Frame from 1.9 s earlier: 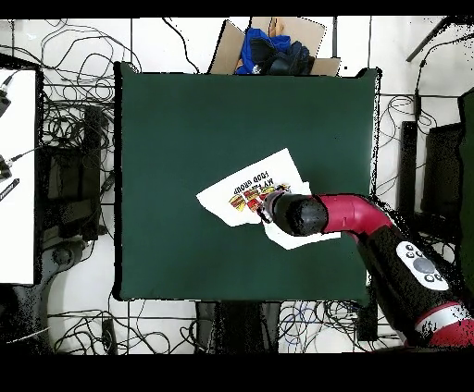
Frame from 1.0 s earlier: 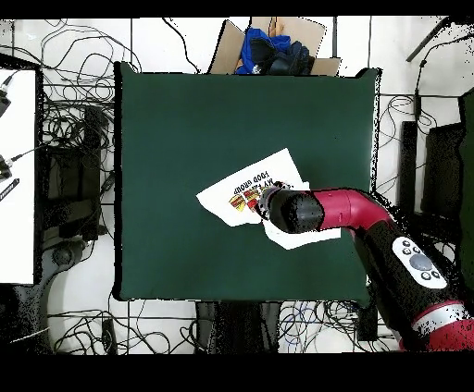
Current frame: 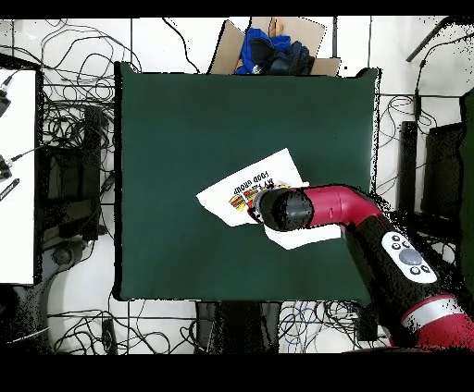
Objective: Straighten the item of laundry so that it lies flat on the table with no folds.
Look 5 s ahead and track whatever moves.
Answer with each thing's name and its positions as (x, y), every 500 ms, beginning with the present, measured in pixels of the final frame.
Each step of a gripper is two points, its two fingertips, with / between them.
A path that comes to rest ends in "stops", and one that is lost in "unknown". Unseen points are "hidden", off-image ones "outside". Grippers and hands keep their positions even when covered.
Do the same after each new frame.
gripper: (255, 207)/(263, 197) (264, 209)/(272, 199) (270, 211)/(279, 201) (279, 213)/(288, 204) (277, 213)/(285, 204) (264, 216)/(273, 206) (260, 232)/(268, 223) (260, 237)/(268, 227) (262, 239)/(269, 229) (272, 240)/(272, 240) (272, 247)/(272, 247)

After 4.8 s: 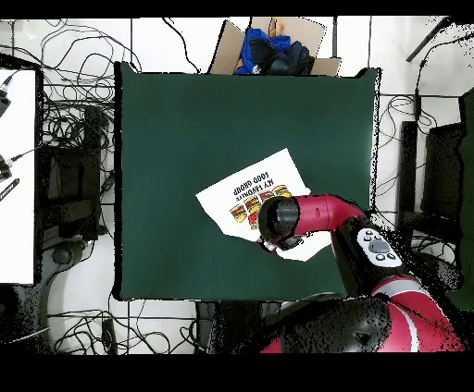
white printed T-shirt: (271, 209) (270, 214) (269, 216) (268, 217) (267, 218) stops
gripper: (272, 244)/(272, 244) (270, 255)/(270, 255) (269, 257)/(269, 257) (266, 257)/(266, 257) (262, 258)/(262, 258) (261, 259)/(261, 259) (259, 259)/(259, 259) (254, 267)/(262, 259) (253, 269)/(262, 261) (252, 268)/(261, 260) (250, 267)/(258, 259)

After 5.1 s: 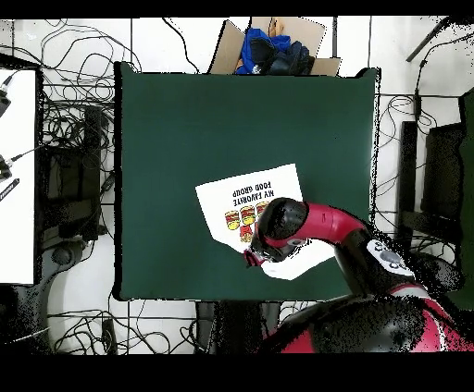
gripper: (249, 266)/(257, 258) (251, 253)/(260, 245) (258, 225)/(267, 216) (262, 201)/(272, 192) (254, 209)/(264, 201) (254, 210)/(263, 201) (260, 204)/(263, 201) (262, 202)/(262, 202) (263, 201)/(263, 201) (266, 198)/(266, 198) (267, 192)/(267, 192)

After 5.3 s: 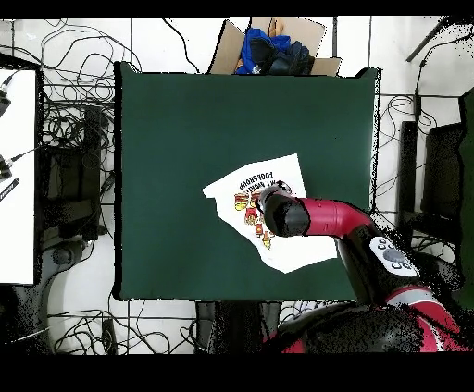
white printed T-shirt: (270, 213) (271, 212) (272, 211) (274, 210) (278, 208) (282, 205) (284, 203) (285, 202) stops
gripper: (267, 191)/(267, 191) (268, 190)/(268, 190) (271, 188)/(271, 188) (274, 186)/(274, 186) (281, 183)/(281, 183) (289, 180)/(289, 180) (293, 177)/(293, 177) (295, 175)/(295, 175) (297, 173)/(307, 165) (294, 172)/(303, 163) (286, 176)/(295, 166)

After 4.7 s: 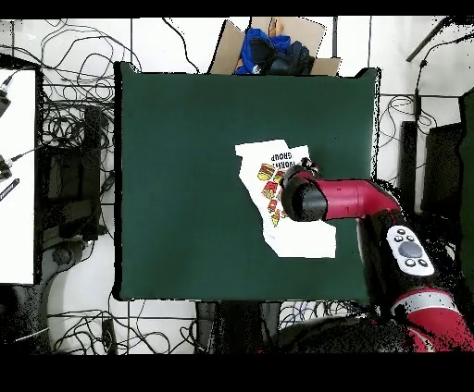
gripper: (291, 173)/(300, 163) (284, 179)/(292, 168) (277, 190)/(286, 180) (270, 204)/(280, 195) (253, 210)/(264, 202) (239, 208)/(249, 200) (233, 204)/(243, 195) (234, 203)/(243, 193) (247, 204)/(257, 195) (256, 200)/(266, 191) (256, 202)/(266, 195)

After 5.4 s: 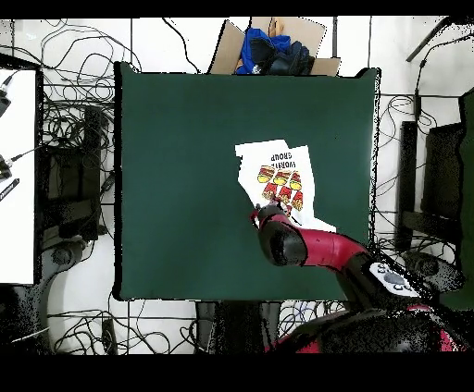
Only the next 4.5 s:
gripper: (258, 206)/(268, 199) (256, 204)/(267, 198) (251, 199)/(261, 192) (246, 197)/(256, 190) (242, 200)/(252, 192) (234, 207)/(244, 200) (238, 218)/(247, 210) (245, 218)/(254, 209) (250, 214)/(259, 206) (250, 212)/(260, 204)

